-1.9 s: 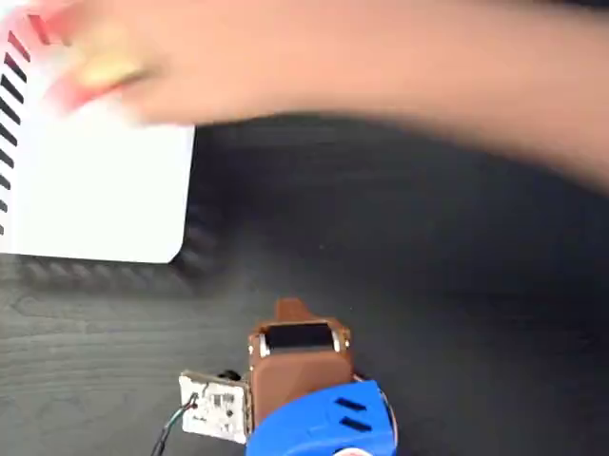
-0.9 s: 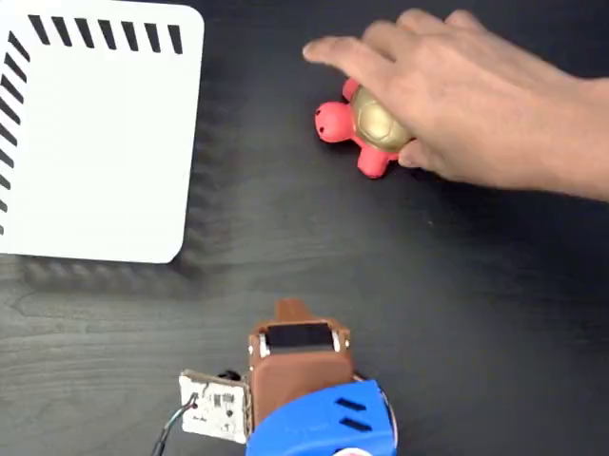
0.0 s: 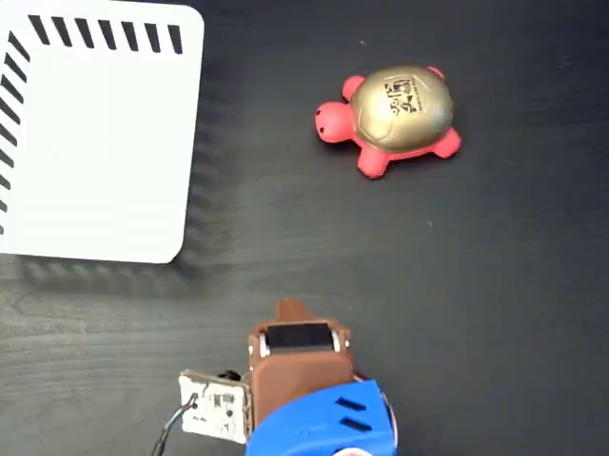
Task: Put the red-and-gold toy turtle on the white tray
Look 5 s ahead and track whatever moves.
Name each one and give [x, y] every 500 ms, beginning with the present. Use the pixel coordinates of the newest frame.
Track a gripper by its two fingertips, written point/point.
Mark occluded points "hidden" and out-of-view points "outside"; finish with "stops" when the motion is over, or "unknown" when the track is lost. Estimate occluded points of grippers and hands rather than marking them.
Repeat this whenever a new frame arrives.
brown robot gripper: [284, 300]/[295, 299] [284, 300]/[295, 299] [284, 300]/[295, 299] [284, 300]/[295, 299] [277, 300]/[289, 299] [271, 300]/[283, 299] [290, 220]/[300, 215] [319, 177]/[320, 162] [350, 173]/[347, 152] [377, 153]/[370, 108] [404, 150]/[394, 80]

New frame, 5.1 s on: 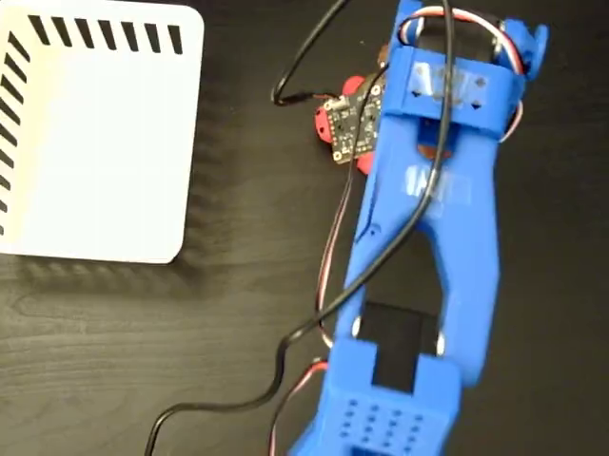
red-and-gold toy turtle: [392, 118] [392, 118] [392, 118] [393, 121] [369, 120] [276, 104] [183, 92] [96, 104] [74, 111] [75, 117] [98, 123]
brown robot gripper: [407, 150]/[398, 76] [407, 154]/[396, 72] [405, 155]/[395, 71] [403, 153]/[395, 76] [381, 150]/[372, 77] [291, 133]/[277, 61] [203, 121]/[182, 49] [118, 135]/[83, 63] [97, 142]/[59, 71] [97, 148]/[59, 76] [96, 151]/[49, 68]

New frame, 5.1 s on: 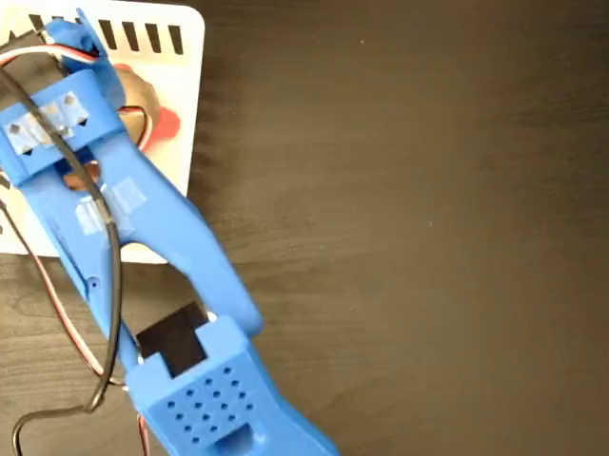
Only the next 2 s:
brown robot gripper: [95, 152]/[46, 65] [134, 134]/[97, 66] [186, 176]/[165, 131] [243, 248]/[241, 228] [285, 300]/[297, 299]

